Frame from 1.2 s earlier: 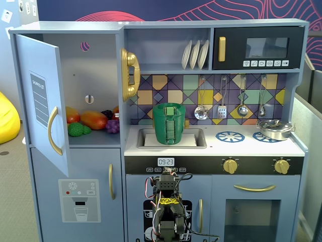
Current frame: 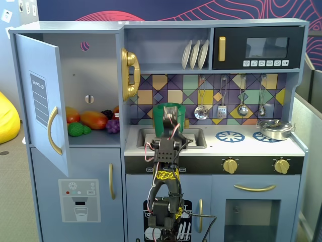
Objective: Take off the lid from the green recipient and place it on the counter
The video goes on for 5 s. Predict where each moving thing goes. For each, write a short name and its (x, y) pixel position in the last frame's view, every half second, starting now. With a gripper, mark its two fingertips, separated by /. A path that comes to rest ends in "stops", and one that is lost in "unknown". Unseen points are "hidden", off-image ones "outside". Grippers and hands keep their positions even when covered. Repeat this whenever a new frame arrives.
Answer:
green lid: (169, 110) (169, 110) (169, 110) (169, 110) (169, 110) (185, 118) (204, 127) (224, 137) (227, 140) stops
black robot gripper: (168, 129)/(176, 129) (167, 123)/(177, 123) (167, 116)/(178, 117) (166, 110)/(180, 111) (166, 110)/(175, 111) (180, 118)/(188, 118) (197, 128)/(206, 128) (214, 137)/(223, 138) (218, 141)/(227, 141) (201, 143)/(209, 144) (174, 157)/(179, 157)

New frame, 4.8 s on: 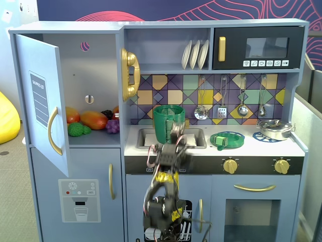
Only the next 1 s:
black robot gripper: (177, 144)/(183, 145) (169, 175)/(173, 175) (167, 181)/(171, 181)

